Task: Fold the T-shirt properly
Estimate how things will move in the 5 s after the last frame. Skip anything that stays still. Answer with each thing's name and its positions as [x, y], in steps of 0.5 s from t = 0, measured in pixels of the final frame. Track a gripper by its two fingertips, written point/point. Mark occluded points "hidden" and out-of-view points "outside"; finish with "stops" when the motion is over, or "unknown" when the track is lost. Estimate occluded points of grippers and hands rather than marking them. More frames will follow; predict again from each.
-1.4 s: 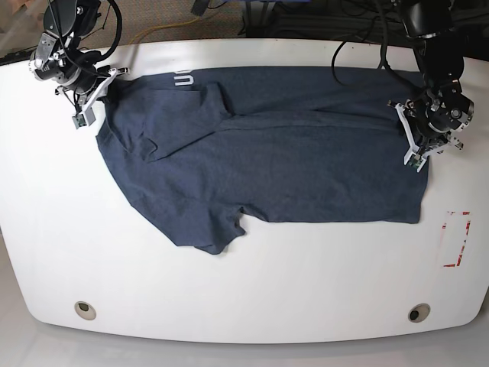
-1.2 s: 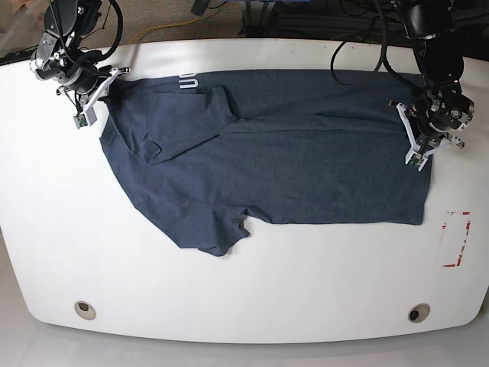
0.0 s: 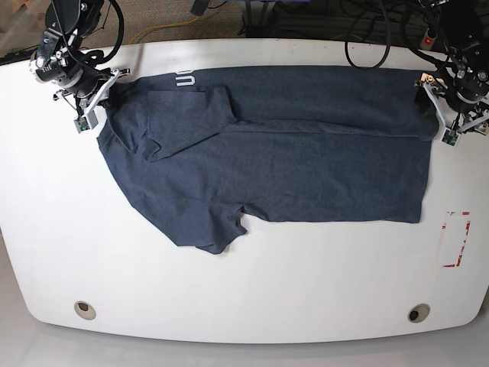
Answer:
dark blue T-shirt: [261, 148] [260, 140] [259, 132] [259, 129] [259, 129] [259, 129] [259, 129] [259, 129] [259, 129] [259, 129] [259, 137]
robot's left gripper: [462, 138]/[428, 123] [447, 105]/[419, 94] [444, 88]/[417, 75] [451, 102]/[422, 88] [459, 150]/[429, 138] [464, 177]/[433, 166] [455, 184]/[425, 174] [461, 205]/[432, 205] [441, 209]/[407, 213] [428, 207]/[396, 211] [406, 213]/[405, 213]
robot's right gripper: [113, 104]/[111, 104] [113, 98]/[111, 98] [105, 76]/[101, 77] [112, 91]/[84, 96] [120, 151]/[92, 155] [130, 209]/[105, 211] [158, 209]/[135, 210] [173, 206]/[160, 209] [166, 205]/[163, 206] [166, 205]/[164, 205] [164, 209]/[164, 209]

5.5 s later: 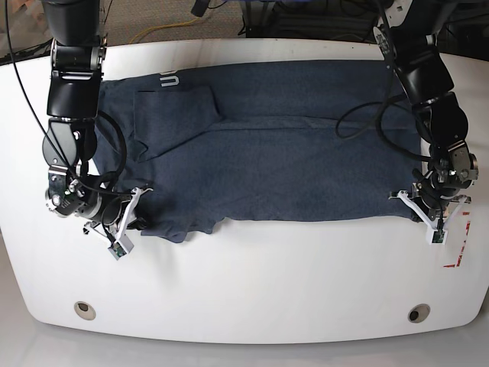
dark blue T-shirt: [258, 145] [256, 127] [256, 114] [257, 111] [256, 110] [254, 111] [253, 112] [255, 113] stops
robot's left gripper: [419, 224]/[418, 224] [426, 198]/[425, 198] [427, 149]/[426, 149] [436, 128]/[406, 115] [433, 142]/[402, 128] [414, 130]/[386, 116] [415, 137]/[387, 122] [420, 151]/[388, 138] [447, 136]/[412, 130] [434, 115]/[405, 113] [404, 111]/[401, 110]
robot's right gripper: [147, 224]/[146, 224] [117, 199]/[116, 200] [118, 147]/[118, 147] [127, 110]/[109, 116] [129, 140]/[105, 148] [126, 133]/[104, 136] [98, 133]/[75, 137] [151, 128]/[130, 132] [165, 129]/[144, 133] stops

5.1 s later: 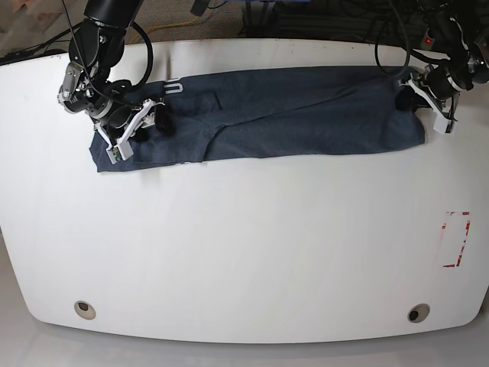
dark blue T-shirt: [258, 115] [231, 122] [211, 122] [209, 121] [210, 121] [210, 120] [210, 120] [206, 122] [190, 134] [186, 144] [196, 140]
robot's left gripper: [404, 112]/[401, 112] [355, 134]/[352, 132] [285, 129]/[281, 126] [247, 141]/[226, 119] [265, 149]/[239, 125] [333, 133]/[313, 117] [327, 117]/[324, 114] [327, 118]/[324, 116] [313, 132]/[309, 130] [259, 131]/[256, 129] [250, 131]/[247, 128]
robot's right gripper: [165, 129]/[144, 133] [165, 129]/[144, 133] [165, 129]/[144, 133] [165, 129]/[144, 133] [165, 129]/[144, 133] [144, 146]/[123, 148] [91, 142]/[72, 132] [145, 140]/[126, 137] [113, 149]/[111, 149] [132, 165]/[129, 166] [190, 161]/[187, 163]

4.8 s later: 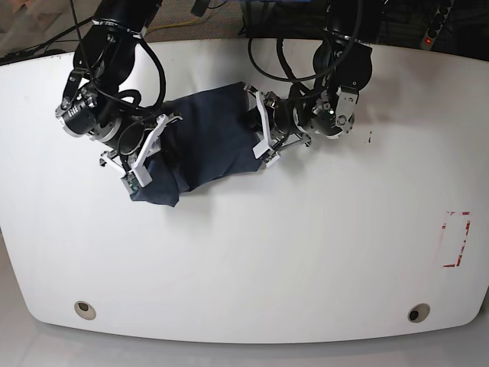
dark blue T-shirt: [196, 140] [196, 141] [194, 142] [193, 142] [194, 143] [199, 144] [207, 146] [207, 146] [250, 153] [294, 161] [311, 163]
robot's left gripper: [250, 130]/[247, 127] [250, 130]/[247, 128] [260, 139]/[257, 137] [314, 162]/[310, 159] [225, 161]/[222, 157] [250, 157]/[248, 154] [279, 144]/[276, 140] [249, 94]/[247, 90] [278, 158]/[275, 155] [348, 199]/[345, 196] [333, 192]/[316, 182]
robot's right gripper: [172, 163]/[170, 164] [215, 147]/[186, 167] [235, 135]/[203, 164] [191, 158]/[166, 171] [160, 184]/[150, 187] [149, 180]/[139, 183] [169, 206]/[159, 210] [160, 197]/[151, 202] [167, 149]/[159, 154] [245, 118]/[236, 125] [255, 124]/[246, 132]

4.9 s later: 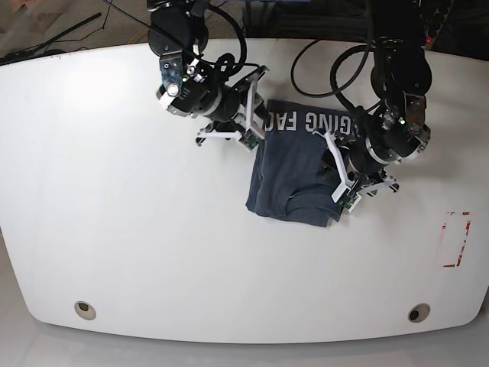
dark blue T-shirt: [301, 163] [351, 164] [402, 166] [445, 152] [486, 134] stops
robot's left gripper: [339, 192]/[323, 181] [318, 169]/[285, 159] [399, 160]/[371, 154] outside/[476, 133] outside [426, 198]/[392, 189] [346, 112]/[318, 102] [351, 12]/[324, 5] outside outside outside
robot's right gripper: [266, 116]/[257, 124] [222, 130]/[213, 137] [203, 137]/[193, 143] [202, 138]/[192, 145] [199, 144]/[189, 150] [172, 176]/[162, 182] [140, 130]/[130, 134] [144, 40]/[135, 42] outside outside [190, 15]/[183, 14]

